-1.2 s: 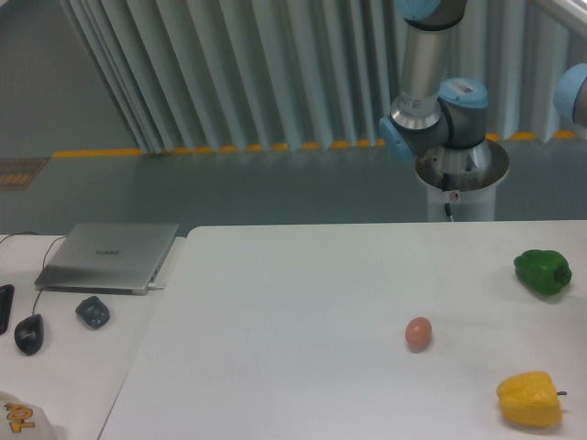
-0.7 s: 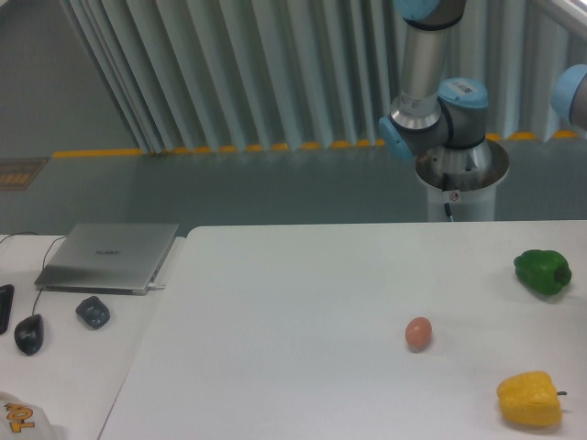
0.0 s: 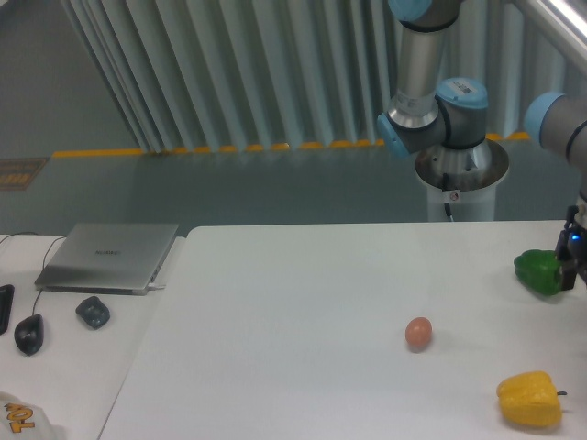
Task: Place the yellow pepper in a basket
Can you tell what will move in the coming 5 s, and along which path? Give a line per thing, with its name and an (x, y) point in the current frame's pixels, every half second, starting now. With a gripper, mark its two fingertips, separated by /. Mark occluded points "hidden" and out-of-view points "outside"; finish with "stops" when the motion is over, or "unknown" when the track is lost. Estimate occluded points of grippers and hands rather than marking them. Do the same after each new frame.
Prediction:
yellow bell pepper: (529, 400) (529, 400) (529, 400) (529, 400) (529, 400) (530, 400) (544, 386) hidden hidden hidden hidden
gripper: outside/(565, 290) outside/(571, 314) (575, 385)/(554, 340) (568, 399)/(549, 354) (558, 410)/(539, 365) (550, 421)/(532, 376) (552, 402)/(543, 379) outside outside outside outside

